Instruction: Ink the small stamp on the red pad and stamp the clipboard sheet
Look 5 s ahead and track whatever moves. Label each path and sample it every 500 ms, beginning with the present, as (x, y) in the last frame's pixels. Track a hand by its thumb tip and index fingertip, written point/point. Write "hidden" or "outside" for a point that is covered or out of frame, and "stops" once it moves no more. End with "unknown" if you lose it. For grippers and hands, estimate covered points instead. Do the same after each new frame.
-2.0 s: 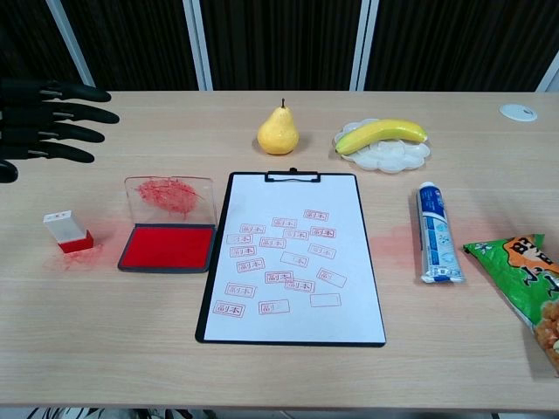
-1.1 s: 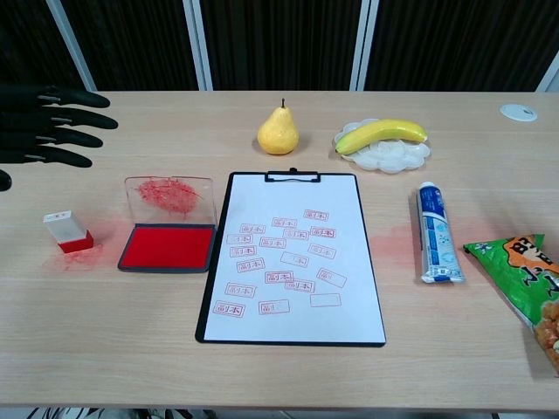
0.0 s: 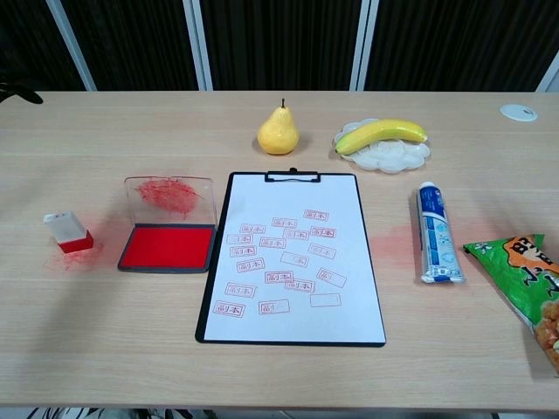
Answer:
left robot hand: (0, 131)/(40, 101) (0, 170)/(9, 132) (13, 211)/(23, 178) (42, 222)/(46, 199) (50, 226)/(49, 209) (51, 229)/(47, 212) (57, 228)/(52, 214) (59, 231)/(52, 216) (60, 230)/(54, 216) (64, 232)/(59, 216) (66, 226)/(60, 212)

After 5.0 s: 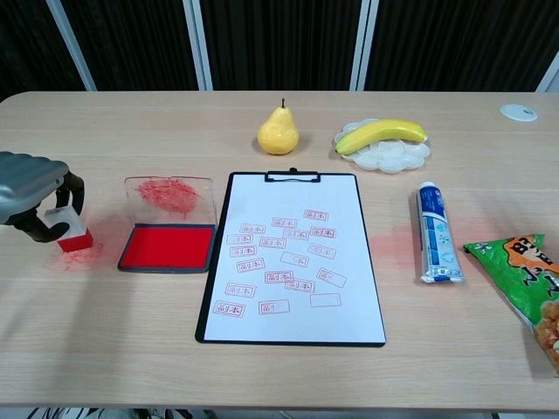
small white and red stamp: (69, 229) (80, 202) (107, 209) (137, 223) (145, 233) (146, 231) (151, 213) (155, 228) (155, 229) (169, 203) (218, 172)
left robot hand: (66, 226)/(60, 212) (80, 201)/(71, 186) (107, 208)/(99, 192) (136, 223)/(130, 207) (147, 233)/(141, 216) (149, 230)/(143, 215) (154, 211)/(147, 196) (159, 227)/(153, 211) (160, 229)/(154, 212) (171, 203)/(164, 186) (222, 170)/(214, 153)

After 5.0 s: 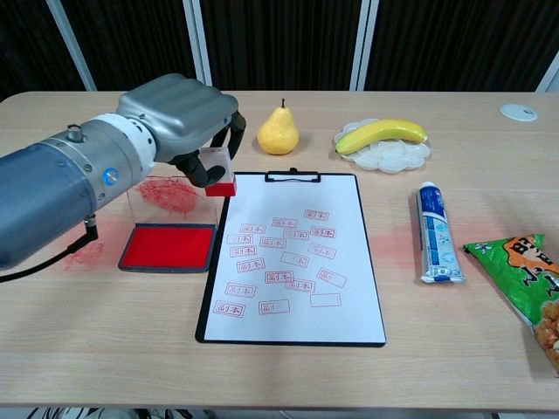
small white and red stamp: (218, 172) (243, 157) (247, 158) (257, 174) (261, 182) (260, 183) stops
left robot hand: (222, 170)/(214, 153) (248, 156)/(240, 139) (252, 157)/(246, 140) (261, 173)/(256, 157) (265, 181)/(262, 165) (264, 184)/(263, 167) (262, 187)/(263, 170) (263, 189)/(264, 172) (263, 192)/(265, 174) (263, 194)/(266, 176) (262, 196)/(266, 177)

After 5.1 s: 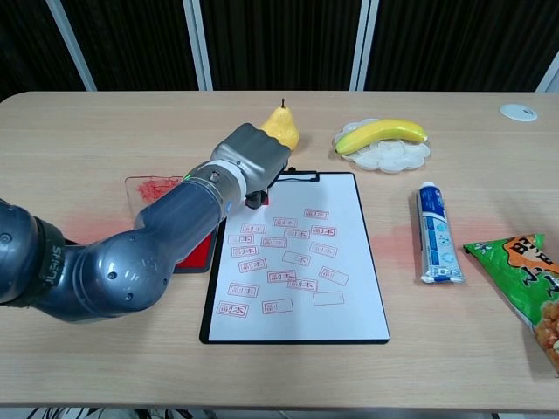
small white and red stamp: (257, 186) (262, 176) (251, 123) (175, 104) (99, 159) (78, 213) (75, 232) (71, 237) stops
left robot hand: (262, 196)/(266, 177) (269, 184)/(272, 166) (259, 129)/(266, 109) (186, 110)/(192, 93) (110, 164)/(117, 152) (88, 219)/(96, 208) (85, 237)/(92, 226) (82, 240)/(88, 230) (81, 241)/(86, 231) (80, 240)/(87, 231) (78, 240)/(92, 227)

